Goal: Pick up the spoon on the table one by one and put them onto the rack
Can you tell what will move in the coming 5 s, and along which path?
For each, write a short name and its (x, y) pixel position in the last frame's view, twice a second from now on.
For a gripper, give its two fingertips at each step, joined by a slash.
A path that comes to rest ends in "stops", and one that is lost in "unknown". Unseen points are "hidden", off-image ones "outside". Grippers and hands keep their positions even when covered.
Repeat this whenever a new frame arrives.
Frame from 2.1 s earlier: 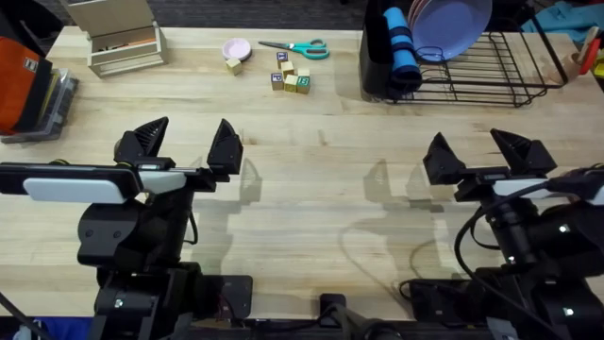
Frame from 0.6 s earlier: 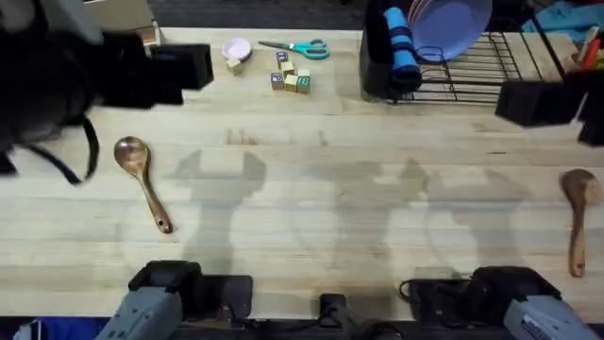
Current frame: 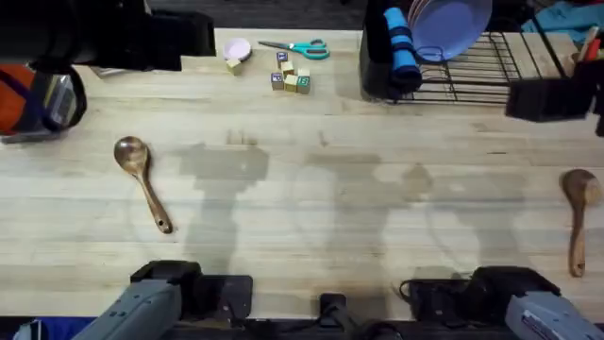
wooden spoon: (579, 213) (579, 213) (579, 213) (579, 213) (579, 213) (579, 213) (579, 213) (579, 213) (579, 213) (581, 216) (587, 204)
robot's right gripper: (520, 89)/(602, 83) outside outside outside outside outside (596, 196)/outside (574, 200)/outside (560, 203)/outside (582, 214)/(591, 219) (585, 213)/(585, 213)

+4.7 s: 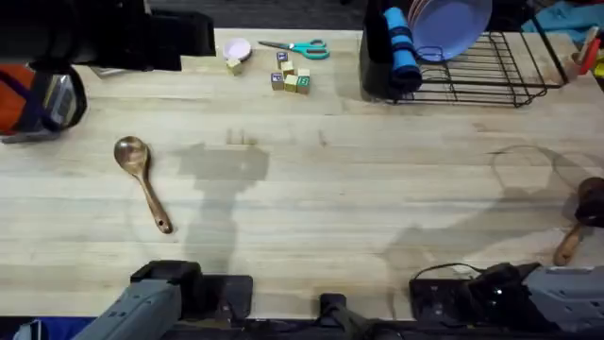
wooden spoon: (582, 217) (591, 194) (597, 139) (552, 37) hidden hidden (383, 3) (383, 8) stops
robot's right gripper: (588, 216)/(589, 216) (595, 197)/(595, 197) outside outside outside outside outside (383, 12)/(384, 12) (376, 16)/(391, 13) (374, 16)/(394, 13) (385, 8)/(413, 3)

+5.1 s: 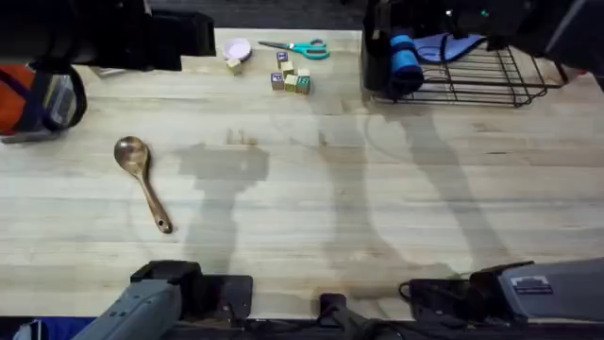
robot's left gripper: (123, 33)/(195, 38) (123, 33)/(195, 38) (59, 52)/(140, 40) outside/(56, 74) (26, 139)/(95, 104) (78, 191)/(130, 158) (86, 197)/(132, 166) (115, 184)/(157, 162) (124, 187)/(166, 165) (128, 191)/(161, 166) (140, 181)/(144, 178)
robot's right gripper: (385, 11)/(419, 5) (391, 18)/(439, 10) stops

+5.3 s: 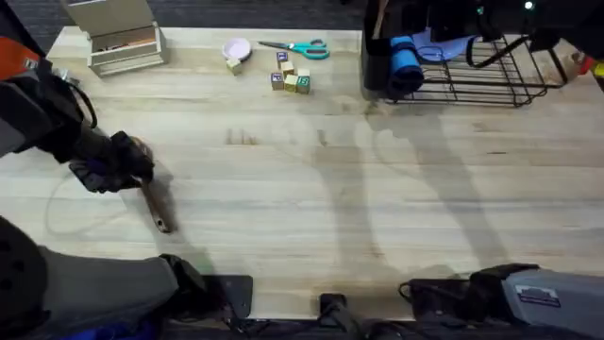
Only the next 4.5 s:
wooden spoon: (143, 178) (164, 152) (224, 103) (274, 63) (319, 29) (355, 5) (374, 6) (389, 11) (381, 23) (376, 23)
robot's left gripper: (142, 179)/(142, 178) (163, 153)/(163, 153) (223, 105)/(223, 105) (275, 66)/(275, 66) (323, 28)/(323, 28) outside outside outside (386, 24)/(387, 24) (367, 22)/(389, 20)
robot's right gripper: (393, 16)/(442, 9) (393, 17)/(441, 9) (399, 16)/(449, 8) (401, 47)/(450, 39) (409, 60)/(463, 48) (430, 47)/(491, 32) stops

